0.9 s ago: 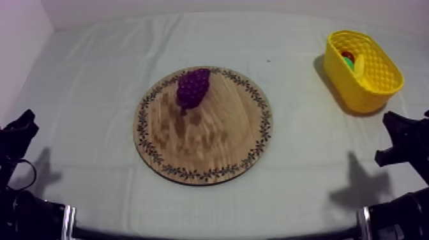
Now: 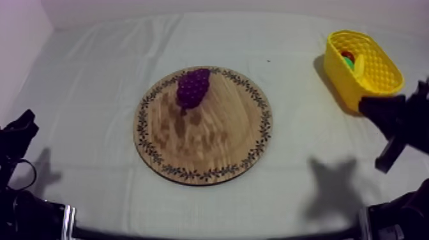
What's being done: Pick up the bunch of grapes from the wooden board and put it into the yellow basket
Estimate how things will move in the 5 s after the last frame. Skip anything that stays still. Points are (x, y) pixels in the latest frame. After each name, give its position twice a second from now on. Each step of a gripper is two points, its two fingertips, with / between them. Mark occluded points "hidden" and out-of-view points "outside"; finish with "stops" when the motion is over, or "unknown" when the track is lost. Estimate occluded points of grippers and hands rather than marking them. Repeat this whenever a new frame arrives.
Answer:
purple grape bunch: (193, 88) (193, 88) (193, 88) (193, 88) (193, 88) (193, 88) (193, 88) (193, 89) (202, 84) (241, 60) (279, 37)
robot's right gripper: (363, 106)/(363, 105) (325, 17)/(325, 17) (248, 2)/(248, 2) (209, 26)/(220, 24) (189, 29)/(239, 24) (186, 66)/(231, 59) (177, 80)/(218, 72) (182, 87)/(215, 80) (184, 78)/(215, 71) (185, 38)/(220, 27) (226, 26)/(260, 15)

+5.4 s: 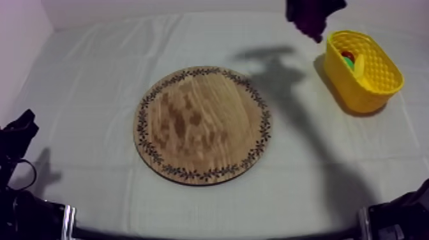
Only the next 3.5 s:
purple grape bunch: (310, 17) (361, 31) (375, 48) (368, 74) (367, 86) stops
robot's right gripper: (292, 18)/(323, 12) (357, 27)/(385, 26) (361, 46)/(387, 46) (349, 60)/(383, 57) (364, 44)/(395, 44) (375, 61)/(403, 61) (387, 116)/(395, 114) (383, 126)/(384, 126)

